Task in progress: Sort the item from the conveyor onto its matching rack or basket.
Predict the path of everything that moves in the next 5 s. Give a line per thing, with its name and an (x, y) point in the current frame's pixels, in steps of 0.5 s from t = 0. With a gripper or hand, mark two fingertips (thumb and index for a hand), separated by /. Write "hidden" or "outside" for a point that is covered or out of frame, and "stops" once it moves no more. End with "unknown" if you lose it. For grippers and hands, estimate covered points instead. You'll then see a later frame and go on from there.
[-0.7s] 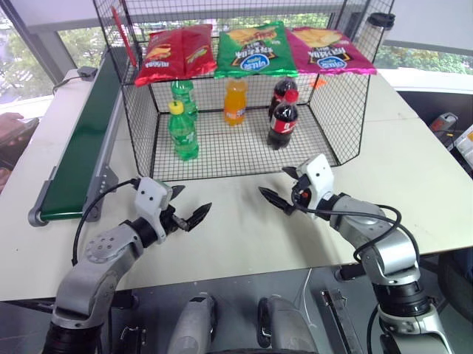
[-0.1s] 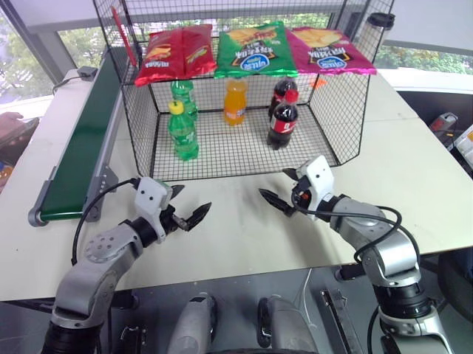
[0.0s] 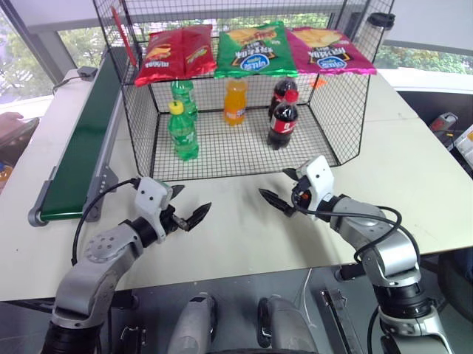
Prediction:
orange soda bottle with blue cap: (2, 175) (1, 175) (30, 119) (83, 40) (94, 56) (85, 74) (75, 96) (64, 121) (55, 146) (45, 171) (85, 158)
left gripper: (185, 186)/(211, 202) (157, 176)/(187, 188) (126, 176)/(161, 184) (90, 183)/(128, 188) (57, 183)/(95, 184) (40, 185)/(79, 182) (31, 183)/(72, 178) (33, 181)/(75, 177) (40, 183)/(82, 179) (47, 184)/(89, 181) (92, 170)/(129, 174)
right gripper: (282, 170)/(259, 188) (275, 169)/(253, 189) (263, 168)/(244, 192) (251, 168)/(234, 196) (246, 171)/(230, 202) (241, 176)/(228, 209) (241, 178)/(228, 211) (242, 178)/(229, 210) (243, 177)/(230, 210) (244, 177)/(231, 209) (243, 172)/(229, 205)
hand on the left: (24, 116)/(28, 125) (23, 115)/(27, 125) (24, 114)/(28, 125) (26, 113)/(30, 124) outside (23, 105)/(30, 113) (21, 107)/(29, 118) (20, 109)/(27, 122) stops
hand on the right: outside outside outside (72, 26)/(91, 30) (50, 60)/(67, 65) outside outside outside outside outside outside

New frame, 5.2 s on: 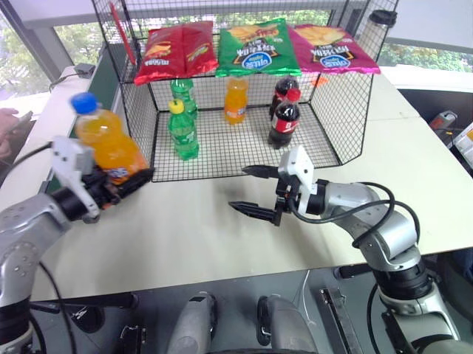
orange soda bottle with blue cap: (113, 147) (205, 170) (220, 177) (226, 179) (231, 181) (234, 178) (235, 179) (240, 163) (246, 136) (238, 128) (233, 129)
left gripper: (120, 160)/(154, 169) (216, 178)/(229, 203) (230, 185)/(239, 210) (234, 188)/(243, 212) (237, 190)/(247, 214) (241, 177)/(251, 209) (228, 176)/(237, 209) (201, 166)/(217, 194) (186, 155)/(209, 176) (186, 154)/(211, 173) (189, 155)/(214, 174)
right gripper: (242, 169)/(228, 203) (240, 168)/(226, 201) (239, 170)/(225, 201) (237, 163)/(222, 192) (235, 159)/(220, 184) (238, 157)/(222, 181) (239, 156)/(224, 179) (244, 141)/(228, 160) (251, 117)/(233, 131) (244, 111)/(225, 123) (243, 105)/(219, 119)
hand on the left: (18, 111)/(24, 124) (24, 117)/(27, 127) (21, 115)/(26, 126) (19, 111)/(23, 127) (18, 108)/(21, 128) (16, 111)/(19, 132) (12, 111)/(17, 134) (10, 113)/(15, 136) (9, 113)/(14, 137) (6, 114)/(11, 138) (5, 115)/(10, 139)

